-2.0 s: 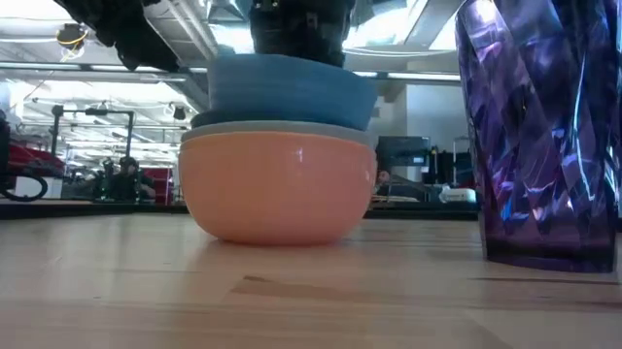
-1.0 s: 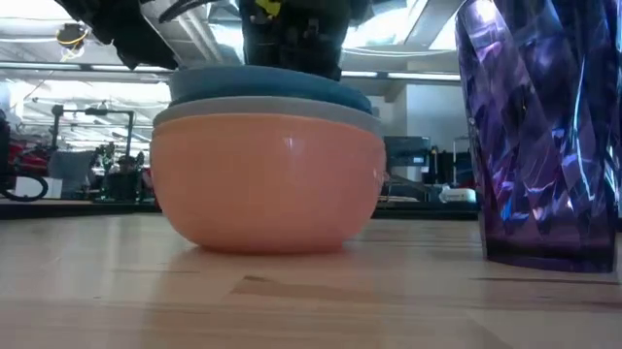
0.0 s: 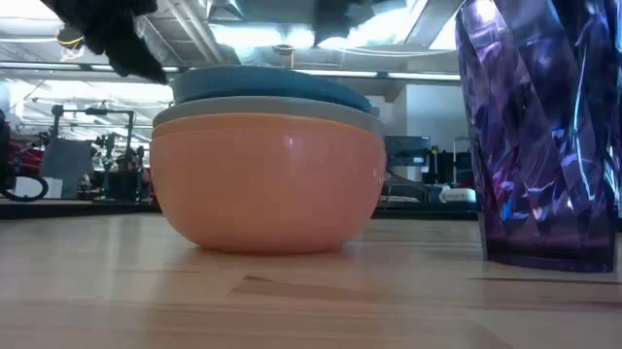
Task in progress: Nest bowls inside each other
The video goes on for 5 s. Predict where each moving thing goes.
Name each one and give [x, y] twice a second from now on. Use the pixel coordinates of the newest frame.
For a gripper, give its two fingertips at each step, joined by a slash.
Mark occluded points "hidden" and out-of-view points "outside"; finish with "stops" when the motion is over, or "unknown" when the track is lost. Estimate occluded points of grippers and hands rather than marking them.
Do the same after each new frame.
purple faceted tumbler: [546, 124] [546, 124] [546, 124] [546, 124] [546, 124] [563, 124] [523, 125] [451, 130] [429, 144] [425, 142] [423, 151]
right gripper: [323, 29]/[317, 46] outside outside outside [546, 60]/[530, 78] [560, 68]/[548, 79] [522, 89]/[514, 94] [453, 114]/[449, 118] [432, 128]/[428, 131] [428, 122]/[424, 126] [418, 133]/[414, 137]

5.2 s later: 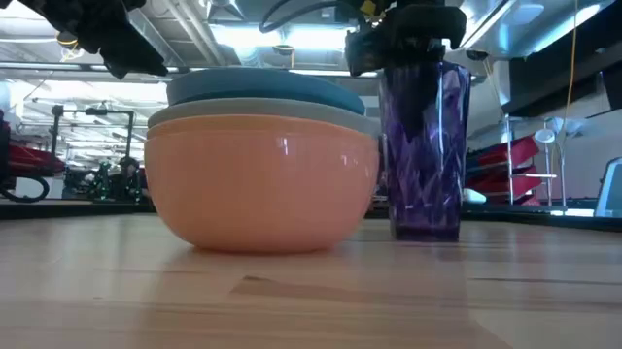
left gripper: [168, 72]/[163, 77] [167, 73]/[162, 78] [172, 58]/[165, 63] [158, 39]/[149, 42] [144, 19]/[133, 21] [129, 0]/[117, 0] [142, 12]/[125, 5] [155, 44]/[139, 24] [158, 66]/[145, 47] [161, 74]/[149, 57] [164, 82]/[153, 66]
right gripper: [414, 134]/[410, 139] [415, 124]/[408, 138] [389, 68]/[380, 91] outside outside outside [481, 13]/[503, 4] [484, 51]/[503, 28] [487, 90]/[505, 69] [483, 117]/[498, 106] [479, 144]/[491, 143]

